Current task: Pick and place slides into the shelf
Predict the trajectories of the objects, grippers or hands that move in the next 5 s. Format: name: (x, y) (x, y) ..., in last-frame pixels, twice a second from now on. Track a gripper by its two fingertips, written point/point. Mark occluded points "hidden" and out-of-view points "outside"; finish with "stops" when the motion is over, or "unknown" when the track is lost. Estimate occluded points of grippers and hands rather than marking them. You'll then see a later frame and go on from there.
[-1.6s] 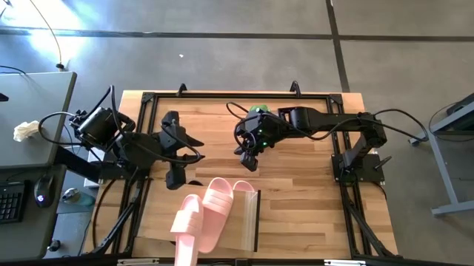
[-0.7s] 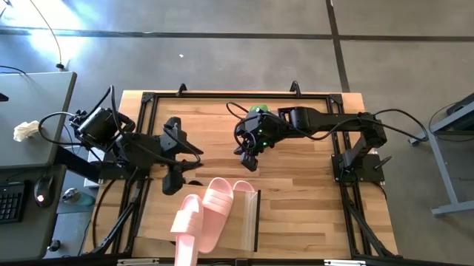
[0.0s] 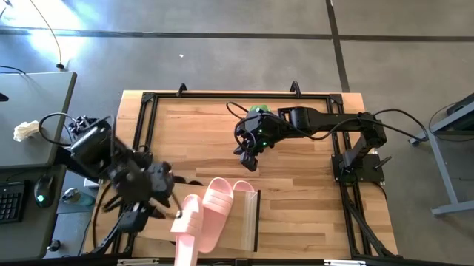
robot's left gripper: (171, 207)/(167, 217) (169, 229)/(166, 241) (177, 236)/(176, 247) (187, 235)/(187, 246) (185, 229)/(186, 239) (179, 238)/(179, 238) (167, 250)/(167, 252) (165, 236)/(165, 238) (165, 229)/(165, 231) (159, 223)/(159, 224) (161, 220)/(161, 222)
robot's right gripper: (235, 154)/(235, 154) (235, 154)/(235, 154) (235, 154)/(235, 154) (235, 154)/(235, 154) (235, 154)/(235, 154) (235, 154)/(235, 154) (235, 154)/(235, 154) (234, 153)/(234, 153) (232, 158)/(232, 158) (242, 198)/(243, 196) (221, 195)/(225, 191)

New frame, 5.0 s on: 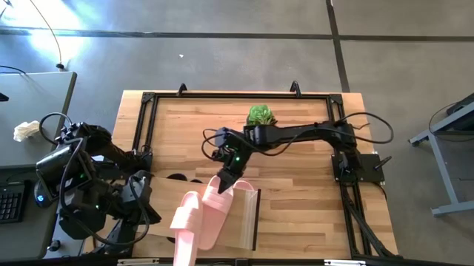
pink slide sandal: (187, 229) (187, 229) (187, 230) (187, 231) (193, 228) (197, 229) (199, 230) (199, 230) (200, 228) (202, 225) (201, 220)
pink slide sandal: (214, 212) (214, 213) (214, 214) (215, 214) (221, 209) (232, 213) (240, 221) (234, 225) (231, 226) (230, 228) (229, 223)
robot's left gripper: (161, 220)/(161, 222) (161, 221)/(161, 223) (162, 221)/(161, 223) (162, 221)/(161, 222) (162, 221)/(161, 222) (164, 224)/(164, 226) (190, 238)/(190, 238) (191, 237)/(191, 237) (196, 228)/(196, 228) (201, 222)/(201, 222) (205, 216)/(205, 216)
robot's right gripper: (221, 195)/(225, 191) (220, 198)/(224, 194) (222, 203)/(226, 199) (224, 201)/(225, 200) (230, 196)/(230, 196) (240, 198)/(240, 198) (243, 204)/(243, 204) (240, 212)/(240, 212) (236, 214)/(236, 214) (235, 213)/(235, 213) (233, 207)/(233, 207)

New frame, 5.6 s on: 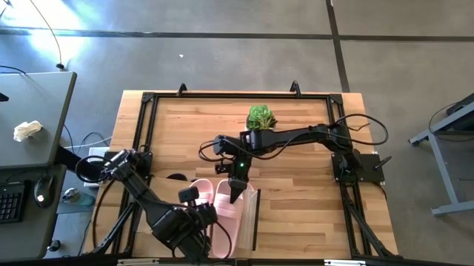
robot's left gripper: (206, 213)/(206, 213) (204, 216)/(204, 216) (201, 214)/(201, 214) (200, 213)/(200, 213) (199, 212)/(199, 212) (199, 208)/(199, 208) (176, 182)/(176, 182) (175, 183)/(175, 183) (184, 184)/(184, 184) (188, 189)/(188, 189) (186, 186)/(186, 186)
robot's right gripper: (232, 203)/(232, 203) (233, 202)/(234, 202) (233, 200)/(234, 198) (236, 199)/(237, 197) (236, 193)/(237, 191) (238, 185)/(239, 182) (247, 181)/(247, 181) (250, 186)/(250, 186) (251, 197)/(251, 197) stops

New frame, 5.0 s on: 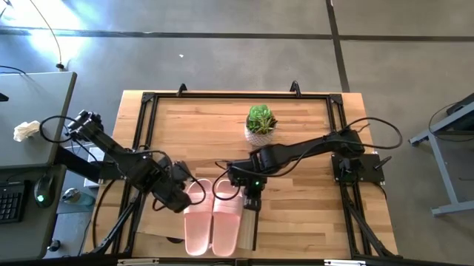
robot's left gripper: (186, 186)/(186, 186) (187, 177)/(187, 177) (179, 181)/(179, 181) (161, 193)/(161, 193) (144, 125)/(144, 125) (133, 116)/(133, 116) (118, 107)/(118, 107) (121, 110)/(121, 110) (136, 132)/(136, 132) (153, 165)/(153, 165) (164, 178)/(164, 178)
robot's right gripper: (249, 200)/(249, 200) (251, 187)/(251, 187) (287, 193)/(287, 193) (280, 226)/(280, 226) (285, 144)/(285, 144) (313, 127)/(313, 127) (321, 130)/(321, 130) (338, 124)/(338, 124) (337, 128)/(337, 128) (322, 135)/(322, 135) (309, 140)/(309, 140)

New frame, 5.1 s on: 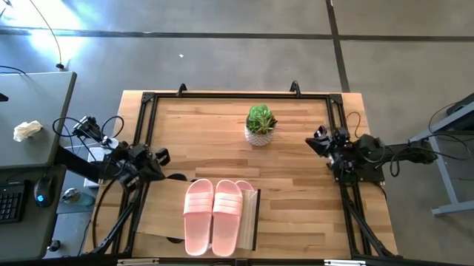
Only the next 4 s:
robot's left gripper: (166, 179)/(166, 179) (177, 173)/(177, 173) (179, 167)/(179, 167) stops
robot's right gripper: (306, 140)/(306, 140) (295, 147)/(295, 147) stops

